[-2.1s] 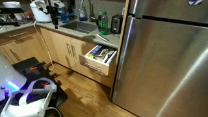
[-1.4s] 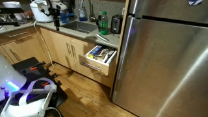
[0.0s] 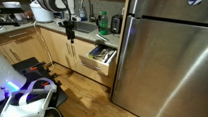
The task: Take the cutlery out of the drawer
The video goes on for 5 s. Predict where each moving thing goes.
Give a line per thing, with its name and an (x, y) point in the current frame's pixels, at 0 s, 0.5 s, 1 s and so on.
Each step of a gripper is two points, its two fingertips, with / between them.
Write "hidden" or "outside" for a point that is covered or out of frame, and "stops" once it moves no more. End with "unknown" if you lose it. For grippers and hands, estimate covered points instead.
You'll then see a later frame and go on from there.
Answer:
gripper: (73, 43)/(69, 39) (77, 42)/(71, 42) (78, 43)/(72, 43) (87, 47)/(81, 47) (99, 50)/(91, 52) (97, 48)/(90, 49) (97, 48)/(89, 48) (101, 49)/(93, 50) (104, 52)/(96, 53) (107, 54)/(99, 54) (108, 55)/(100, 54)

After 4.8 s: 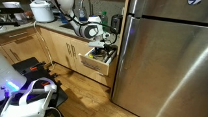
silver cutlery piece: (106, 57) (106, 57) (106, 57) (106, 57) (106, 57) (107, 57) (108, 54) (109, 48) (110, 42) (108, 37) (105, 33)
gripper: (108, 55)/(100, 54) (109, 55)/(101, 54) (108, 57)/(100, 56) (109, 59)/(102, 58) (108, 59)/(106, 58) (109, 57)/(108, 57) (112, 52)/(111, 52) (113, 47)/(113, 47) (112, 40)/(111, 40) (110, 34)/(110, 34) (107, 29)/(107, 29)

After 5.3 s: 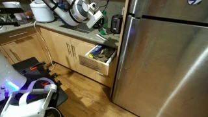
silver cutlery piece: (104, 30) (98, 33) (98, 33) (99, 32) (100, 30) (101, 29) (102, 29) (101, 32) (101, 35) (102, 36) (103, 35)
gripper: (104, 28)/(104, 29) (100, 33)/(100, 33) (100, 33)/(100, 33) (101, 32)/(100, 32) (101, 31)/(100, 31) (101, 27)/(101, 28) (101, 27)/(100, 28) (101, 30)/(100, 31) (100, 34)/(100, 34) (102, 34)/(102, 34) (103, 33)/(102, 34)

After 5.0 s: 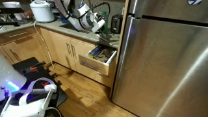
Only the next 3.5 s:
gripper: (103, 33)/(102, 34) (103, 32)/(101, 34) (105, 30)/(99, 35) (106, 28)/(100, 34) (104, 23)/(98, 30) (95, 23)/(89, 29) (89, 29)/(81, 35) (88, 30)/(80, 36)

